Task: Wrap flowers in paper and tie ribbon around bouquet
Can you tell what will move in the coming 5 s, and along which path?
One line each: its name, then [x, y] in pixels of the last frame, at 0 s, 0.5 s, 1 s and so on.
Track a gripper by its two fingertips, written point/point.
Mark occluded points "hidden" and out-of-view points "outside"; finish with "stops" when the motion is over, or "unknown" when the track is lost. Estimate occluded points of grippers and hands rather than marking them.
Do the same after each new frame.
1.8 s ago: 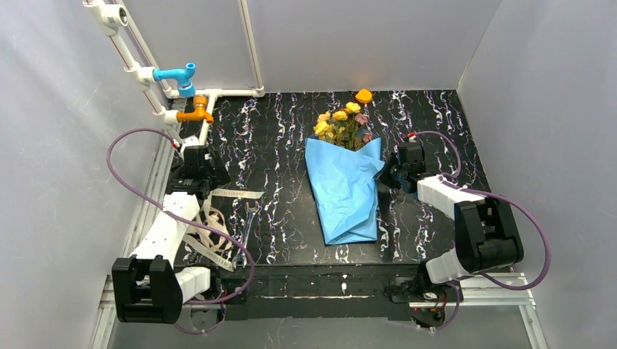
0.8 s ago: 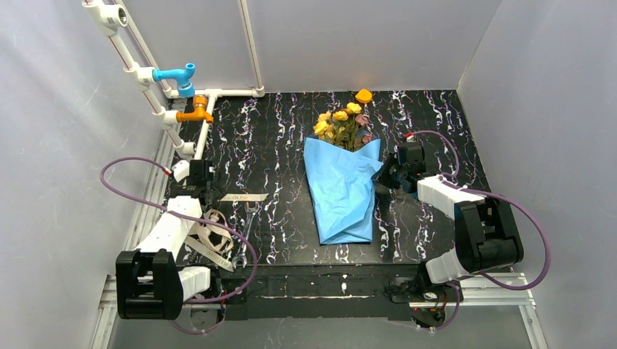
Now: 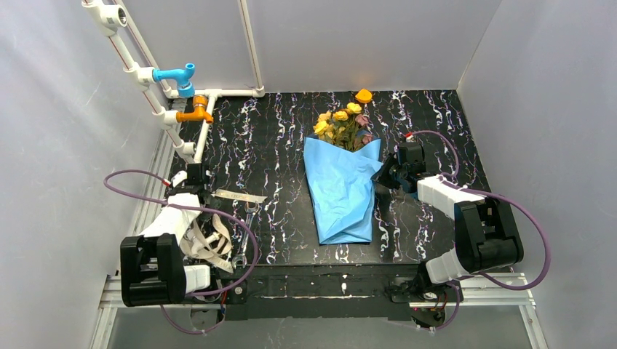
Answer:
flower bouquet in blue paper: [342, 174] [348, 167] [368, 158] [378, 153] [377, 155] [385, 155] [398, 154] [411, 154] [416, 152] [414, 149] [412, 148]
cream ribbon: [217, 229] [219, 228] [234, 226] [246, 219] [242, 216] [247, 215] [260, 211] [273, 207] [280, 205] stops
robot's left gripper: [210, 214]/[211, 213] [237, 185]/[238, 184] [283, 187]/[301, 187] [264, 163]/[293, 163] [278, 176]/[286, 176] [337, 171]/[338, 171] [356, 172]/[375, 183] [355, 138]/[378, 142] [378, 159]/[399, 159] [370, 166]/[391, 168] [355, 155]/[378, 161]
robot's right gripper: [373, 177]/[373, 177] [380, 165]/[380, 165] [407, 157]/[407, 157] [406, 156]/[406, 156] [405, 162]/[405, 162] [415, 157]/[415, 157] [433, 157]/[433, 157] [444, 155]/[444, 155] [446, 159]/[446, 159] [438, 146]/[438, 146] [434, 132]/[434, 132]

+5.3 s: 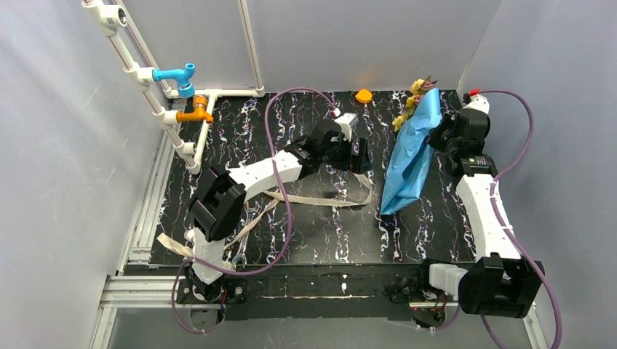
flower bouquet in blue paper: [411, 149] [345, 164] [279, 179] [302, 196] [310, 197] [315, 195] [319, 194] [320, 194] [320, 193] [320, 190] [319, 187]
robot's left gripper: [349, 161]/[372, 167] [329, 168]/[353, 174] [279, 160]/[306, 161] [245, 170]/[275, 170] [255, 183]/[283, 183] [278, 184]/[302, 186] [300, 196]/[321, 200] [309, 199]/[330, 204] [325, 213]/[346, 219] [334, 217]/[360, 228] [342, 224]/[351, 229]
robot's right gripper: [432, 131]/[432, 131] [404, 123]/[404, 123] [345, 131]/[345, 131] [283, 157]/[283, 157] [337, 200]/[337, 200] [345, 200]/[345, 200] [348, 199]/[367, 201] [363, 187]/[386, 191] [370, 191]/[380, 193] [375, 191]/[375, 191] [380, 186]/[380, 186]

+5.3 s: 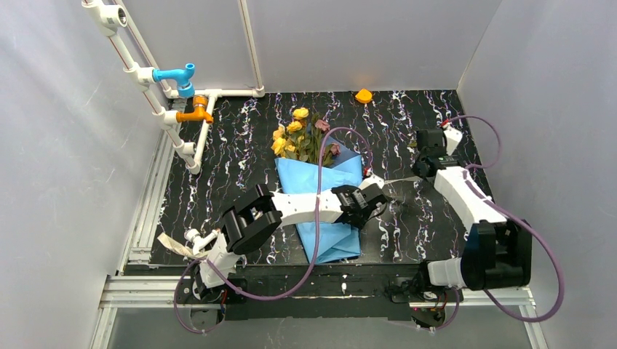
flower bouquet in blue paper: [319, 185] [320, 185] [320, 185] [320, 185] [320, 185] [320, 185] [322, 184] [331, 178] [337, 174] stops
cream ribbon: [287, 208] [298, 206] [303, 206] [307, 205] [302, 205] [291, 211] [289, 213] [294, 211] [299, 208] stops
robot's left gripper: [348, 214]/[357, 219] [351, 213]/[359, 218] [351, 213]/[364, 222] [344, 202]/[366, 218] [306, 219]/[318, 223] [272, 215]/[289, 215] [286, 189]/[301, 190] [302, 175]/[317, 178] [238, 200]/[268, 195] [213, 243]/[234, 219] [219, 247]/[230, 228]
robot's right gripper: [424, 172]/[424, 172] [469, 150]/[469, 150] [499, 134]/[499, 134] [429, 124]/[429, 124] [333, 156]/[333, 156] [313, 196]/[313, 196] [334, 206]/[334, 206] [350, 195]/[350, 195] [338, 196]/[338, 196] [312, 184]/[312, 184] [304, 191]/[304, 191]

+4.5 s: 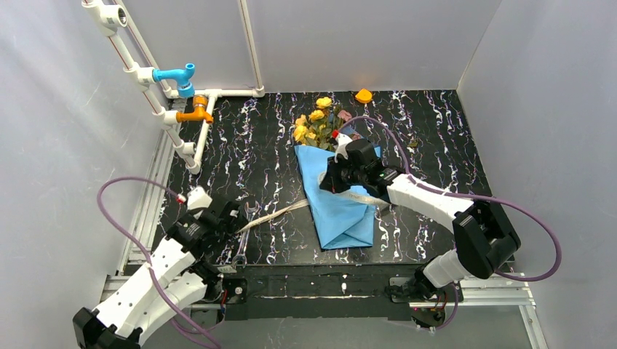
cream ribbon: [297, 205] [297, 204] [299, 203] [305, 203] [305, 203] [305, 203] [307, 203] [313, 200] [320, 197] [328, 194] [333, 193]
robot's left gripper: [216, 239]/[240, 220] [215, 247]/[231, 223] [230, 228]/[231, 227] [269, 184]/[270, 183] [300, 180]/[308, 182] [244, 189]/[276, 186] [221, 222]/[245, 206] [232, 219]/[240, 214] [258, 177]/[259, 177] [344, 155]/[345, 154] [379, 151]/[380, 151]
robot's right gripper: [320, 186]/[320, 186] [306, 189]/[306, 189] [301, 189]/[301, 189] [305, 189]/[305, 189] [313, 178]/[326, 173] [320, 174]/[336, 170] [323, 178]/[339, 175] [327, 180]/[343, 177] [343, 169]/[361, 167] [382, 148]/[402, 152] [392, 167]/[411, 171]

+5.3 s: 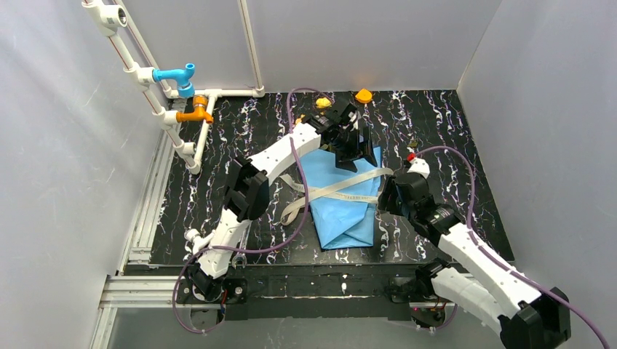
robot's left gripper: [357, 171]/[376, 165] [339, 165]/[355, 168] [332, 167]/[346, 174] [317, 183]/[331, 190] [307, 204]/[320, 208] [303, 206]/[316, 210] [302, 206]/[315, 211] [303, 206]/[315, 210] [298, 205]/[311, 209] [273, 192]/[295, 191] [280, 190]/[301, 183]
robot's right gripper: [380, 198]/[396, 201] [377, 196]/[390, 199] [389, 191]/[397, 193] [389, 213]/[391, 214] [380, 198]/[388, 202] [373, 193]/[384, 198] [373, 188]/[386, 194] [375, 193]/[383, 197] [382, 198]/[382, 198] [389, 213]/[389, 213] [393, 207]/[393, 207]

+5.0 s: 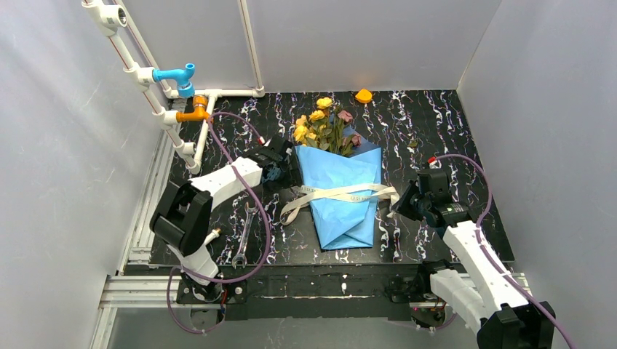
cream ribbon: [339, 198] [339, 198] [336, 195] [339, 189] [348, 196] [345, 198] [347, 196] [353, 194] [355, 192] [350, 194] [347, 195]
robot's left gripper: [279, 191]/[299, 185] [288, 191]/[302, 183] [287, 186]/[289, 185] [257, 188]/[258, 188] [276, 193]/[277, 193] [291, 197]/[292, 197] [293, 195]/[294, 194] [292, 196]/[293, 195] [292, 196]/[293, 196] [293, 195]/[294, 195] [269, 199]/[292, 190]
robot's right gripper: [394, 207]/[394, 207] [393, 206]/[393, 206] [398, 184]/[398, 184] [444, 149]/[444, 149] [439, 153]/[460, 173] [399, 189]/[415, 209] [389, 201]/[391, 207] [427, 179]/[427, 179] [429, 166]/[442, 186] [399, 192]/[407, 206] [402, 198]/[402, 198]

